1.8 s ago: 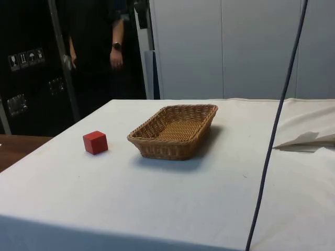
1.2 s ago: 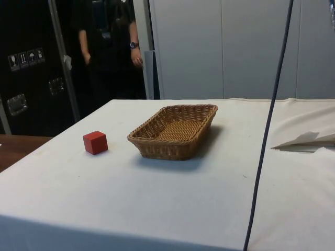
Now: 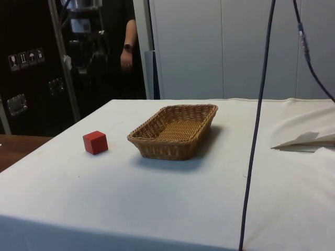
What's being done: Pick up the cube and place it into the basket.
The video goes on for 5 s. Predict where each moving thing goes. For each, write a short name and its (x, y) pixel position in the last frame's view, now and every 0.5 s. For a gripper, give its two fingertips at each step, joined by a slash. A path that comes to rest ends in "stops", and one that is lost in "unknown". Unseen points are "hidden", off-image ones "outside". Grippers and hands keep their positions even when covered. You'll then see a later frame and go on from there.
red cube: (95, 143) (95, 143) (95, 143) (95, 143) (95, 143) (95, 143) (95, 143) (94, 142) (94, 136) (94, 120) (100, 108)
black robot gripper: (85, 84)/(102, 72) (84, 98)/(102, 85) (84, 113)/(102, 100) (83, 127)/(103, 114) (82, 137)/(103, 123) (81, 144)/(103, 129) (82, 147)/(102, 132) (84, 147)/(100, 133) (85, 141)/(98, 128) (86, 125)/(99, 112) (92, 113)/(104, 99)

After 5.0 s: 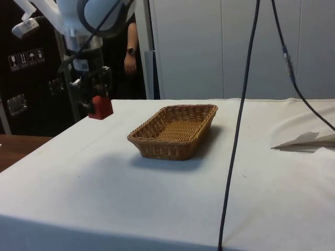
red cube: (100, 108) (114, 97) (128, 91) (143, 92) (158, 92) (168, 99) (172, 110) (175, 117) (176, 122) (177, 126) (177, 128)
black robot gripper: (92, 113)/(104, 99) (105, 102)/(116, 89) (120, 97)/(130, 84) (136, 98)/(145, 84) (152, 98)/(160, 85) (162, 105)/(170, 91) (166, 115)/(174, 102) (168, 122)/(176, 109) (169, 126)/(178, 112) (168, 128)/(180, 114) (165, 121)/(179, 107)

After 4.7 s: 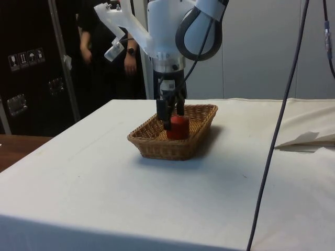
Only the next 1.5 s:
black robot gripper: (167, 129)/(181, 115) (164, 115)/(177, 101) (160, 100)/(174, 87) (155, 86)/(171, 74)

